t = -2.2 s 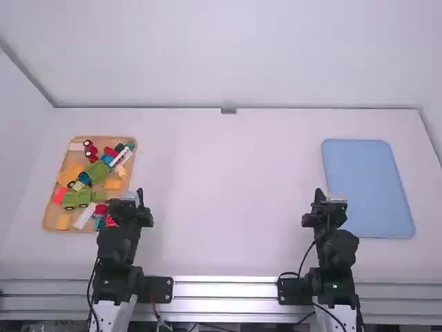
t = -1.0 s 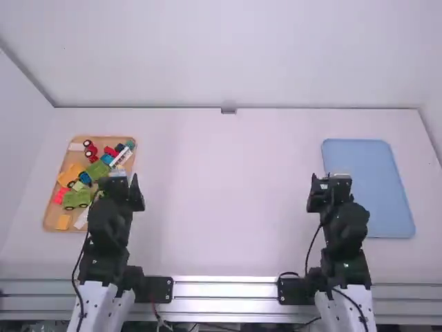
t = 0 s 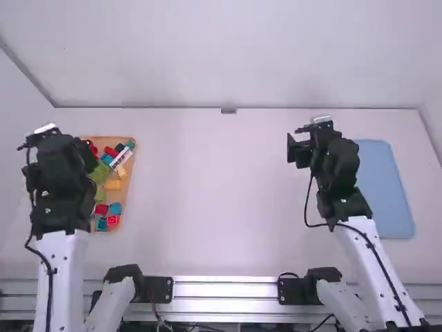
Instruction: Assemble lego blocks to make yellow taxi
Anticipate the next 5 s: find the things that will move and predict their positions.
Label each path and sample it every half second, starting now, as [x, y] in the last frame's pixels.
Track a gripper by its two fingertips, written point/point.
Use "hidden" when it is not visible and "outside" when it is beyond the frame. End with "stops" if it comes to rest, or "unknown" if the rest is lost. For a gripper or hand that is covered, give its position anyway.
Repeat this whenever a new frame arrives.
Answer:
robot's left gripper: [36, 164]/[73, 147] [11, 162]/[48, 144] [3, 156]/[39, 144] [14, 155]/[48, 155] [34, 165]/[59, 175] [45, 166]/[67, 177] [55, 173]/[71, 181] [57, 172]/[73, 183] [64, 170]/[76, 181] [65, 172]/[77, 184] [65, 174]/[74, 183]
robot's right gripper: [288, 134]/[320, 128] [285, 129]/[318, 121] [285, 129]/[318, 121] [285, 129]/[318, 122] [284, 129]/[317, 123] [268, 133]/[300, 124] [268, 132]/[300, 123] [268, 131]/[300, 122] stops

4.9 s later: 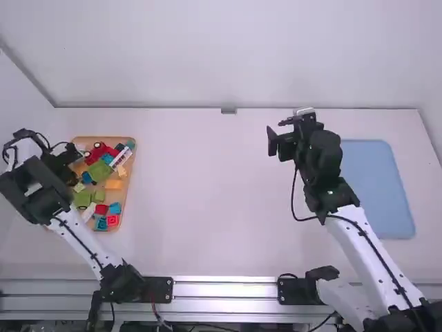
yellow wheeled car base: [76, 172] [78, 163] [83, 143] [146, 165] [209, 186] [229, 196] [224, 198] stops
robot's left gripper: [64, 175]/[74, 184] [62, 173]/[73, 181] [72, 148]/[83, 157] [163, 154]/[167, 169] [227, 181]/[226, 197] [217, 186]/[217, 201] [214, 185]/[214, 210] [168, 140]/[187, 157] [58, 156]/[86, 145] [27, 167]/[53, 144] [28, 176]/[35, 143]

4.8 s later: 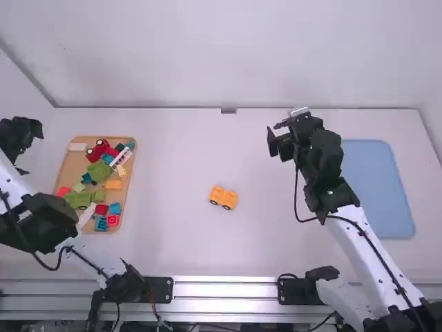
small yellow brick: hidden hidden hidden hidden hidden hidden hidden [105, 141] [137, 131] [179, 135] [205, 129]
robot's left gripper: [25, 172]/[41, 139] [42, 194]/[39, 167] [56, 211]/[49, 202] [70, 223]/[57, 214] [70, 226]/[57, 219] [68, 225]/[62, 222] [56, 202]/[52, 196] [78, 160]/[79, 152] [139, 129]/[142, 129] [188, 131]/[189, 138] [208, 127]/[209, 134]
robot's right gripper: [268, 128]/[301, 115] [269, 129]/[301, 115] [268, 129]/[301, 115] [268, 129]/[301, 115] [268, 130]/[300, 115] [268, 131]/[300, 116] [260, 133]/[291, 117] [251, 130]/[282, 114] [241, 129]/[258, 114] [222, 139]/[222, 121] [215, 145]/[212, 125]

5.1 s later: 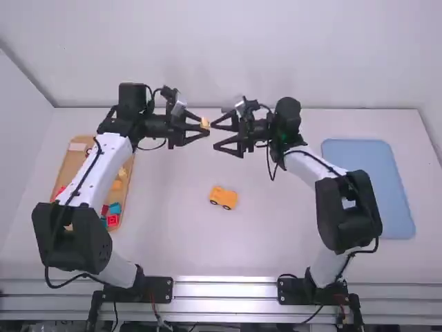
small yellow brick: [205, 125] [207, 126] [208, 123] [208, 123] [207, 123] [207, 123] [207, 123] [206, 121] [207, 117] [226, 119] [245, 143]
robot's left gripper: [208, 124]/[208, 131] [211, 126]/[211, 133] [211, 122]/[212, 129] [211, 123]/[212, 129] [211, 123]/[212, 129] [211, 123]/[212, 129] [211, 123]/[211, 130] [210, 122]/[211, 129] [211, 116]/[212, 138] [191, 110]/[199, 125] [178, 112]/[193, 122]
robot's right gripper: [214, 146]/[211, 126] [209, 142]/[208, 125] [208, 138]/[208, 124] [206, 139]/[206, 126] [205, 137]/[204, 130] [205, 137]/[204, 130] [205, 136]/[204, 127] [204, 135]/[204, 128] [204, 128]/[205, 121] [224, 122]/[227, 118] [243, 151]/[249, 148]

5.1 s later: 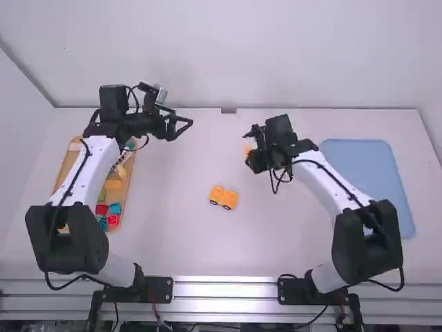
small yellow brick: [249, 151] hidden hidden hidden hidden hidden [260, 199] stops
robot's left gripper: [176, 112]/[192, 122] [171, 111]/[190, 120] [171, 113]/[190, 122] [171, 114]/[190, 123] [171, 115]/[190, 123] [170, 113]/[189, 121] [166, 113]/[187, 121] [182, 134]/[192, 156] [208, 154]/[207, 183] [209, 162]/[210, 190] [217, 167]/[217, 194]
robot's right gripper: [246, 160]/[253, 158] [255, 192]/[263, 192] [261, 198]/[267, 203] [258, 194]/[260, 201] [252, 187]/[255, 211] [255, 171]/[266, 194] [267, 133]/[294, 130] [270, 169]/[272, 144] [264, 181]/[256, 153] [266, 204]/[262, 177] [262, 210]/[260, 189]

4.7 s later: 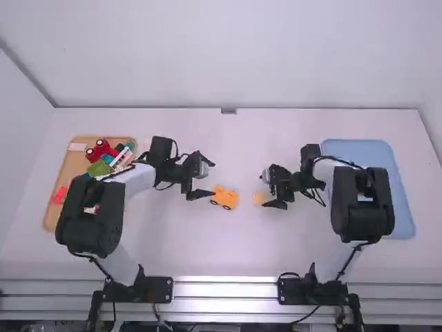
small yellow brick: [260, 199] [259, 198] [259, 198] [256, 194] [248, 183] [239, 177] [234, 179] [235, 186] [236, 189] [236, 192] [236, 196]
robot's left gripper: [215, 165]/[215, 193] [218, 166]/[217, 193] [218, 166]/[217, 193] [218, 172]/[217, 198] [222, 182]/[218, 208] [223, 183]/[219, 208] [224, 188]/[221, 206] [225, 189]/[222, 205] [225, 192]/[227, 209] [227, 192]/[229, 208] [228, 194]/[228, 209]
robot's right gripper: [262, 205]/[260, 178] [262, 208]/[260, 189] [257, 203]/[256, 195] [258, 198]/[257, 192] [249, 189]/[247, 182] [236, 180]/[234, 172] [232, 184]/[232, 176] [233, 190]/[234, 183] [234, 192]/[236, 185] [236, 197]/[238, 190] [237, 201]/[238, 194]

